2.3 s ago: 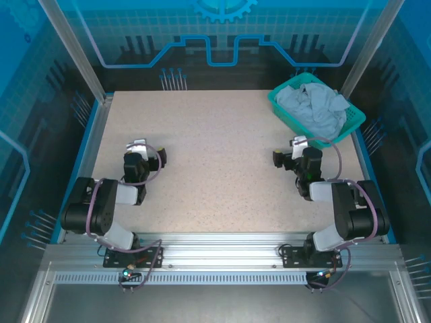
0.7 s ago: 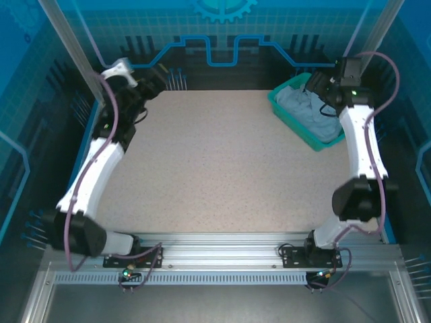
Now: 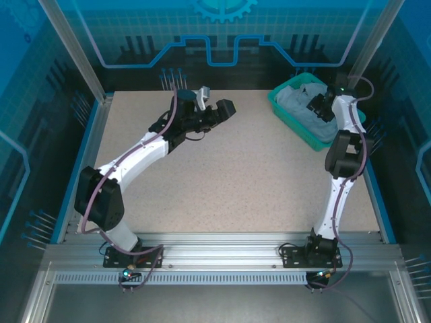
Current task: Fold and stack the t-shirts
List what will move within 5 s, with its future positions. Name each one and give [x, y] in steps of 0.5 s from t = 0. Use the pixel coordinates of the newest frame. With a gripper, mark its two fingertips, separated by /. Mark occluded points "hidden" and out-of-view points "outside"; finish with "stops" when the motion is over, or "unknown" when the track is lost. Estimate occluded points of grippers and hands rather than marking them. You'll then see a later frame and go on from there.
light blue t-shirt: [313, 110] [312, 109] [310, 106] [306, 75] [241, 114] [207, 145] [204, 154] [205, 153] [203, 153] [201, 157] [195, 149]
robot's left gripper: [221, 119]/[235, 109] [222, 122]/[236, 112] [219, 124]/[233, 114] [196, 121]/[211, 109] [151, 116]/[168, 100] [124, 164]/[141, 144] [145, 198]/[161, 178] [158, 184]/[168, 175] [153, 170]/[153, 170] [151, 187]/[151, 186] [149, 172]/[149, 172]
robot's right gripper: [310, 109]/[319, 117] [317, 117]/[317, 118] [307, 84]/[307, 84] [300, 3]/[300, 3] [185, 53]/[185, 53] [155, 150]/[158, 151] [222, 136]/[234, 140] [242, 161]/[254, 165] [240, 145]/[250, 148] [218, 142]/[228, 144] [229, 140]/[229, 140]

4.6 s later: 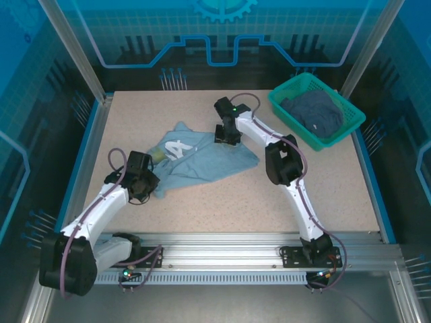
light blue t-shirt: [200, 157] [194, 147] [186, 131] [192, 130] [187, 127] [185, 129] [185, 129] [185, 129] [187, 130] [190, 131] [195, 133]
robot's left gripper: [151, 187]/[151, 186] [147, 162]/[148, 161] [132, 125]/[133, 125] [118, 94]/[119, 93] [144, 104]/[156, 91] [128, 181]/[137, 168] [120, 173]/[126, 160] [123, 175]/[128, 165] [124, 171]/[129, 161] [128, 178]/[135, 167] [129, 175]/[130, 174]
robot's right gripper: [219, 143]/[227, 144] [230, 130]/[230, 130] [259, 97]/[259, 97] [283, 89]/[283, 89] [251, 102]/[263, 107] [241, 150]/[250, 152] [241, 154]/[250, 157] [249, 163]/[249, 163] [256, 158]/[256, 158] [264, 157]/[264, 157] [272, 157]/[272, 157]

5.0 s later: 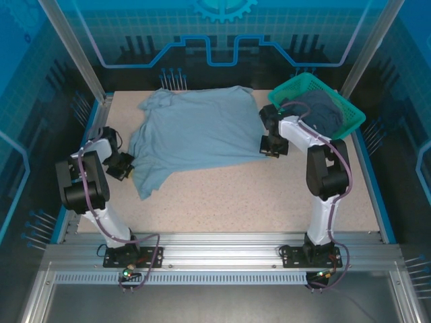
light blue t-shirt: [195, 133] [197, 133] [197, 133] [198, 133] [198, 131] [184, 110] [168, 115] [172, 130] [167, 68] [179, 93] [196, 144]
robot's left gripper: [129, 175]/[130, 174] [121, 168]/[129, 161] [125, 190]/[135, 181] [126, 193]/[132, 187] [132, 170]/[132, 169] [109, 90]/[109, 90] [38, 30]/[38, 30] [85, 10]/[85, 10] outside [126, 119]/[126, 119] [154, 204]/[155, 203]
robot's right gripper: [272, 157]/[272, 157] [276, 155]/[276, 155] [276, 155]/[276, 155] [275, 158]/[275, 158] [272, 154]/[272, 154] [269, 98]/[269, 98] [300, 68]/[300, 68] [267, 48]/[267, 48] [286, 25]/[286, 25] [271, 107]/[271, 107] [274, 176]/[274, 176]

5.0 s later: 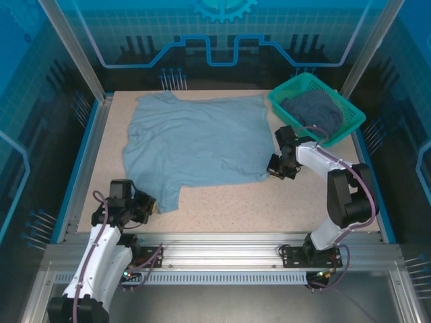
light blue t-shirt: [196, 144] [202, 147] [202, 149] [202, 150] [202, 150] [201, 151] [198, 155] [197, 156] [195, 155] [191, 152] [191, 152]
robot's left gripper: [154, 204]/[155, 203] [164, 204]/[164, 204] [165, 197]/[165, 196] [150, 209]/[156, 198] [147, 120]/[148, 118] [144, 135]/[145, 134] [137, 155]/[137, 155] [134, 147]/[137, 141] [137, 143]/[139, 139] [132, 118]/[135, 112] [143, 136]/[145, 130]
robot's right gripper: [274, 176]/[274, 176] [291, 185]/[291, 185] [292, 181]/[292, 181] [288, 179]/[297, 182] [267, 151]/[273, 154] [256, 149]/[262, 152] [249, 150]/[256, 153] [253, 148]/[259, 151] [254, 150]/[261, 153] [252, 151]/[259, 154] [250, 153]/[256, 155]

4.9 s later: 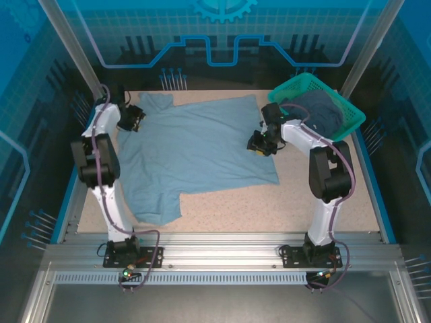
light blue t-shirt: [191, 152] [191, 152] [195, 141] [196, 139] [196, 140] [195, 143] stops
robot's left gripper: [139, 127]/[143, 121] [148, 174]/[150, 169] [148, 150]/[152, 144] [167, 183]/[174, 178] [180, 195]/[184, 193] [193, 197]/[196, 194] [175, 197]/[181, 188] [160, 220]/[165, 212] [159, 214]/[159, 214] [153, 212]/[153, 211] [151, 213]/[151, 212]
robot's right gripper: [250, 150]/[256, 153] [254, 165]/[261, 167] [256, 152]/[263, 155] [256, 148]/[265, 151] [255, 154]/[264, 158] [257, 156]/[266, 160] [270, 166]/[278, 170] [272, 164]/[280, 169] [272, 167]/[279, 172] [275, 171]/[281, 176] [277, 173]/[279, 174]

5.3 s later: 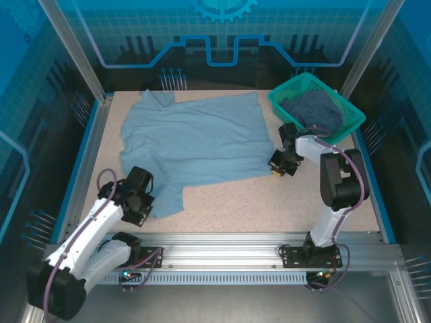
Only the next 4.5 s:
light blue t-shirt: [192, 147] [193, 152] [195, 152] [197, 148] [200, 143] [200, 141] [199, 139] stops
robot's left gripper: [146, 214]/[146, 214] [151, 225]/[151, 225] [156, 209]/[156, 209] [151, 171]/[152, 170] [144, 151]/[144, 151] [140, 141]/[140, 141] [137, 133]/[138, 132] [137, 130]/[138, 129] stops
robot's right gripper: [275, 173]/[275, 173] [282, 182]/[282, 182] [286, 189]/[286, 189] [282, 171]/[282, 171] [280, 157]/[280, 157] [278, 150]/[278, 150] [279, 146]/[279, 146] [277, 142]/[277, 142] [275, 139]/[275, 139] [272, 137]/[273, 137]

